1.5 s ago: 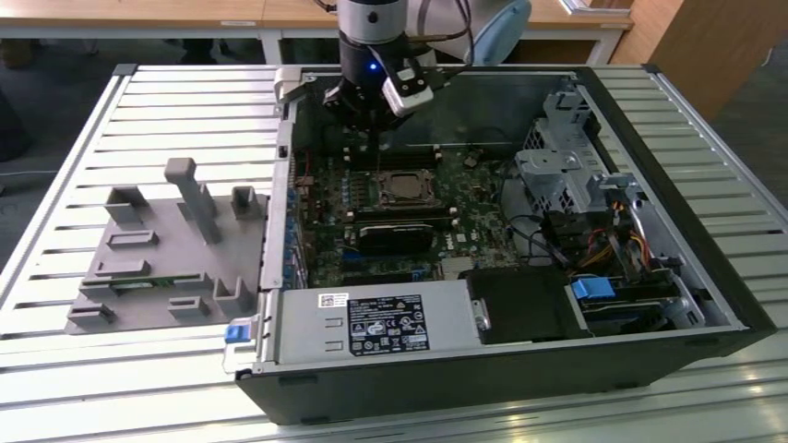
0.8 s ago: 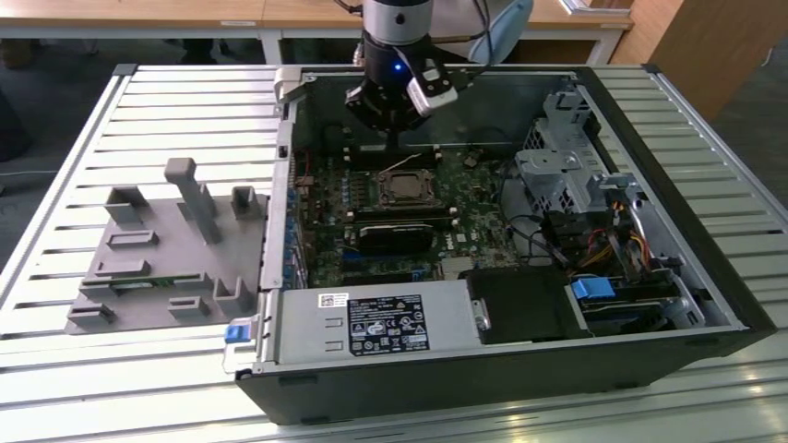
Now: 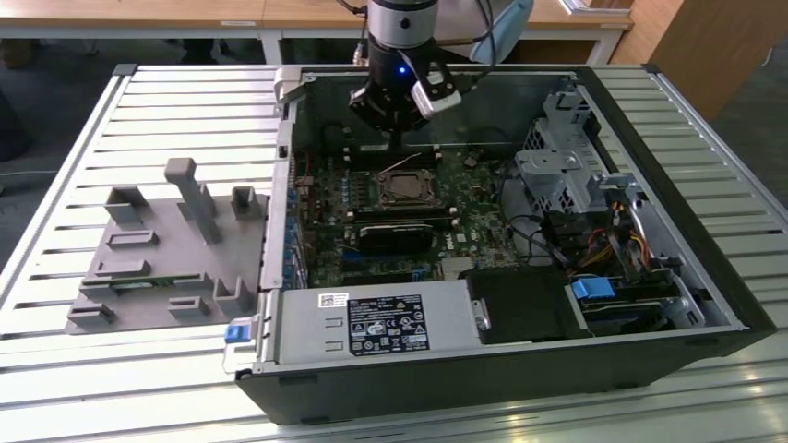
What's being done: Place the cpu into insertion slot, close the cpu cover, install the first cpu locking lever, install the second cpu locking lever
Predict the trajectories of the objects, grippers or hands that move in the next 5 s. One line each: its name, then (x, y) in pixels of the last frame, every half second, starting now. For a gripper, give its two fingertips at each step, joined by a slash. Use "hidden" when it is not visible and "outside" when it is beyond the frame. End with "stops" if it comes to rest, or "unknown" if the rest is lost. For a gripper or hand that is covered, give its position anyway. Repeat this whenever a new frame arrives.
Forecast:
gripper: (398, 165)/(398, 166) (399, 168)/(399, 168) (400, 171)/(400, 171) (401, 170)/(401, 170) (403, 171)/(402, 171) (406, 172)/(405, 172) (408, 172)/(408, 172) (411, 172)/(411, 172) (414, 173)/(414, 173) stops

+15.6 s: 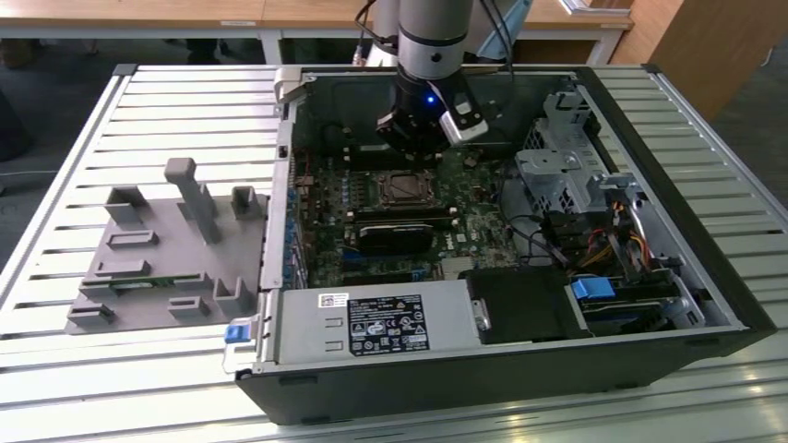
gripper: (422, 185)/(422, 185) (423, 184)/(422, 184) (423, 177)/(423, 177) (424, 177)/(423, 177) (426, 184)/(425, 184) (428, 191)/(427, 191) (427, 191)/(427, 192) (427, 194)/(427, 194) (428, 197)/(427, 197) (428, 200)/(428, 200) (430, 205)/(429, 205)

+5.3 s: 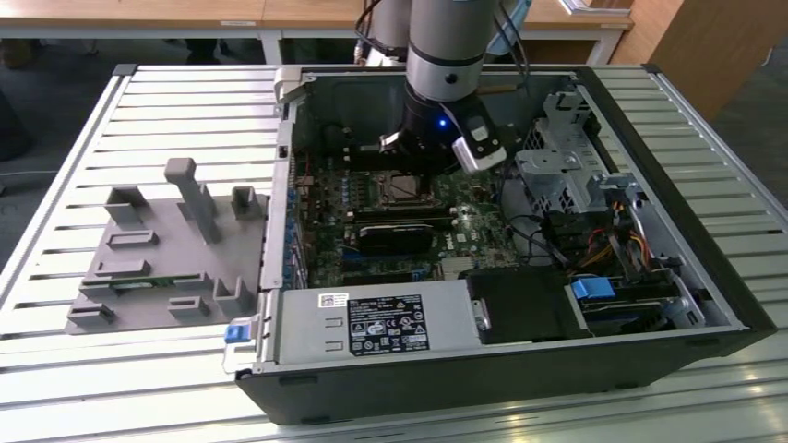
gripper: (431, 209)/(430, 209) (428, 211)/(427, 211) (416, 213)/(416, 213) (410, 214)/(409, 214) (409, 215)/(409, 215) (409, 215)/(408, 215) (405, 218)/(404, 218) (401, 221)/(400, 221) (399, 225)/(399, 225) stops

